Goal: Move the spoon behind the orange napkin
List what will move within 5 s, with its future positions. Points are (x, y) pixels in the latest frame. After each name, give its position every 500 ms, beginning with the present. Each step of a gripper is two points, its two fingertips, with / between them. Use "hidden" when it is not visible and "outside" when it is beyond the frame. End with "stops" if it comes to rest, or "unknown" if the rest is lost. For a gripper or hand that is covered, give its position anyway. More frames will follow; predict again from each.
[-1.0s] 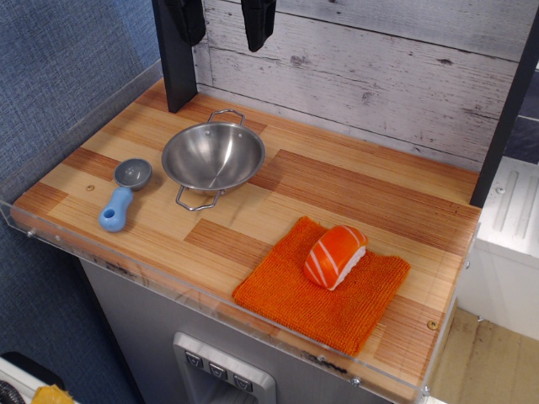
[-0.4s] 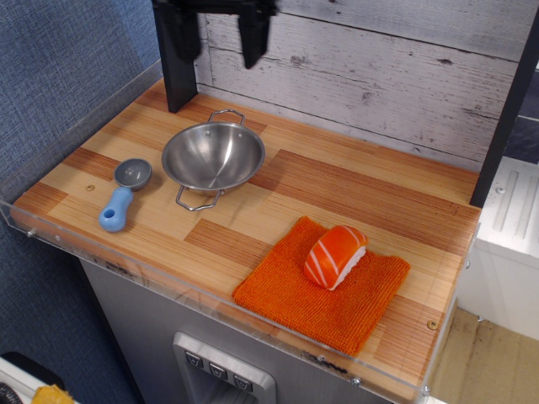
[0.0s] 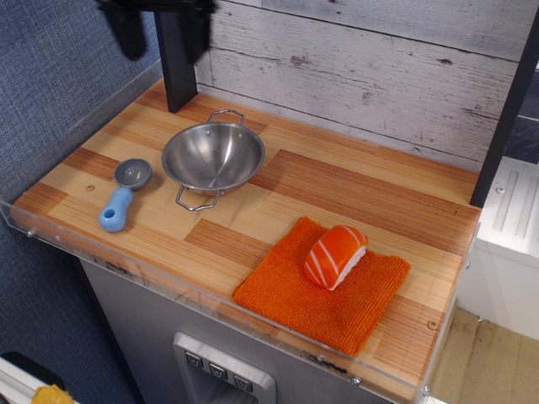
blue-handled gray spoon: (125, 193) (125, 193) (125, 193) (125, 193) (125, 193) (125, 193) (125, 193) (123, 189) (96, 147) (173, 127) (276, 140)
black robot gripper: (134, 59)/(195, 64) (119, 120)/(177, 128) (104, 182)/(160, 192) (90, 181)/(146, 191) (82, 199)/(136, 210) (84, 219)/(136, 229) (100, 209)/(137, 215) (107, 205)/(133, 210) (75, 162)/(107, 168) (155, 144)/(187, 150) (257, 158)/(289, 165)

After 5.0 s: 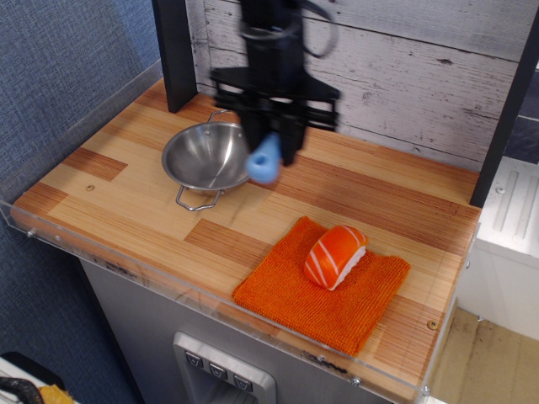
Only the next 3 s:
blue-handled gray spoon: (276, 140) (318, 150) (360, 161) (354, 174) (355, 183) stops
black robot gripper: (257, 158)/(289, 165) (299, 168)/(328, 176) (341, 178)/(367, 187) (335, 192)/(362, 200) (317, 185)/(365, 201) (277, 123)/(336, 136) (223, 42)/(290, 50)

